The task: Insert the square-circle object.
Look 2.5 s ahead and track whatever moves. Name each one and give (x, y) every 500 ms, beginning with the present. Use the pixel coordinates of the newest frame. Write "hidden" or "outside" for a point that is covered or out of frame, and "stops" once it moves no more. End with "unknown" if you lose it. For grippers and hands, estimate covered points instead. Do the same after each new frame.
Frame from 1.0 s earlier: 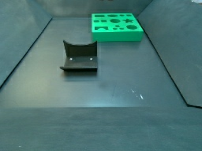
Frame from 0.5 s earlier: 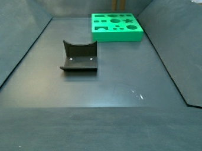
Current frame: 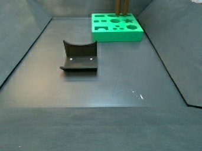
brown two-pronged square-circle peg: (122, 7) (127, 7) (126, 8) (126, 8) (128, 9) (130, 9)

